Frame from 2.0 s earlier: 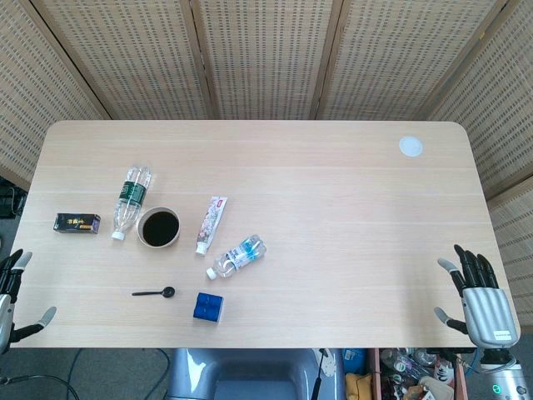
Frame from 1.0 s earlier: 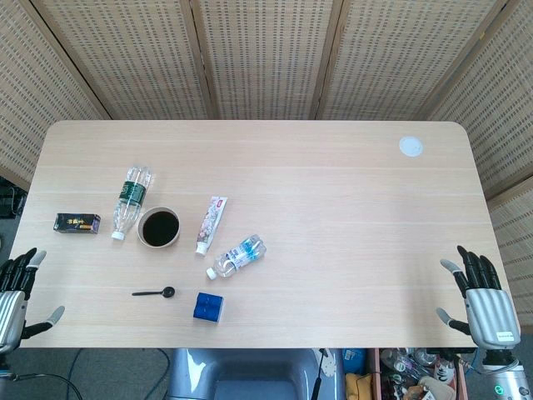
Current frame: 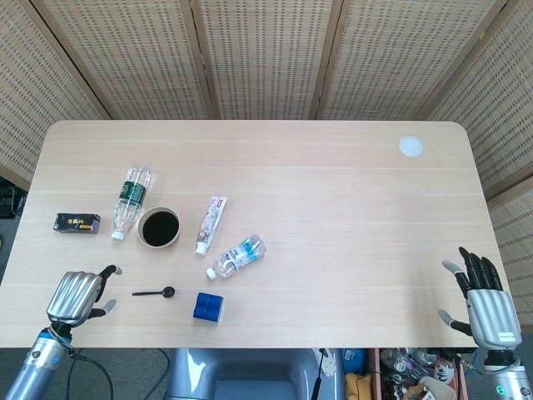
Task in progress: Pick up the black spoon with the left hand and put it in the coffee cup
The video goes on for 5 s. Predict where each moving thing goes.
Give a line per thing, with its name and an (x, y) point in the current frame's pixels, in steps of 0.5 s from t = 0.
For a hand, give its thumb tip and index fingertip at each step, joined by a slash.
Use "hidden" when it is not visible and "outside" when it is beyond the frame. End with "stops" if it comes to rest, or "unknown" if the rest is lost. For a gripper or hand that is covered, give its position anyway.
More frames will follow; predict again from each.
black spoon: (155, 292) (155, 292) (155, 292) (155, 292) (155, 292) (155, 292) (155, 293) (155, 294) (152, 293) (146, 290) (137, 272)
left robot hand: (115, 301)/(121, 272) (130, 299)/(135, 277) (139, 298)/(143, 286) (138, 298)/(141, 290) (140, 298)/(142, 290) (140, 297)/(142, 291) (140, 297)/(142, 291) (140, 297)/(141, 292) (136, 295)/(138, 290) (130, 292)/(131, 287) (119, 273)/(120, 267)
right robot hand: (440, 311)/(443, 262) (442, 311)/(446, 263) (444, 312)/(448, 263) (446, 314)/(451, 265) (449, 315)/(455, 266) (452, 316)/(459, 267) (455, 316)/(462, 267) (457, 316)/(465, 267) stops

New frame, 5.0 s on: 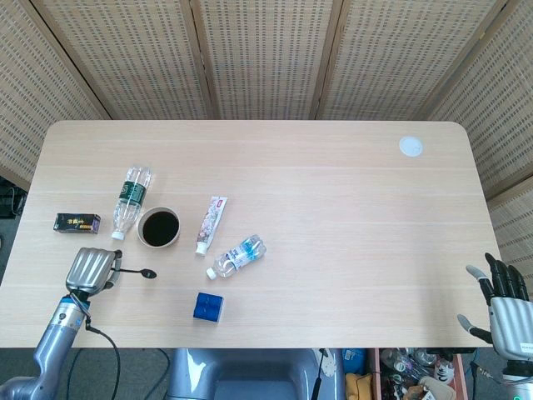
black spoon: (137, 272) (135, 236) (142, 226) (153, 227) hidden (155, 224) (159, 227) (159, 221) (156, 227) (161, 225) (156, 223)
left robot hand: (119, 273)/(120, 267) (116, 233)/(119, 227) (129, 223)/(132, 217) (142, 221)/(145, 215) (156, 214)/(158, 208) (148, 214)/(151, 209) (150, 218)/(153, 212) (152, 212)/(154, 206) (148, 219)/(150, 213) (153, 216)/(156, 210) (149, 215)/(151, 210)

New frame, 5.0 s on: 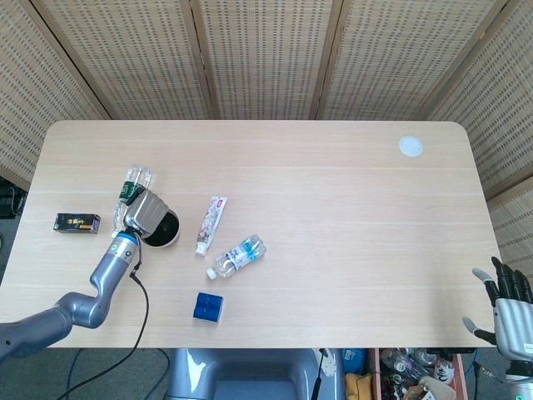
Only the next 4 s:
left robot hand: (148, 215)/(151, 209) (154, 222)/(157, 217) (152, 214)/(155, 209) (139, 217)/(142, 211) (140, 217)/(143, 212) (138, 219)/(143, 209) (132, 227)/(141, 206) (120, 241)/(128, 207) (97, 264)/(95, 214)

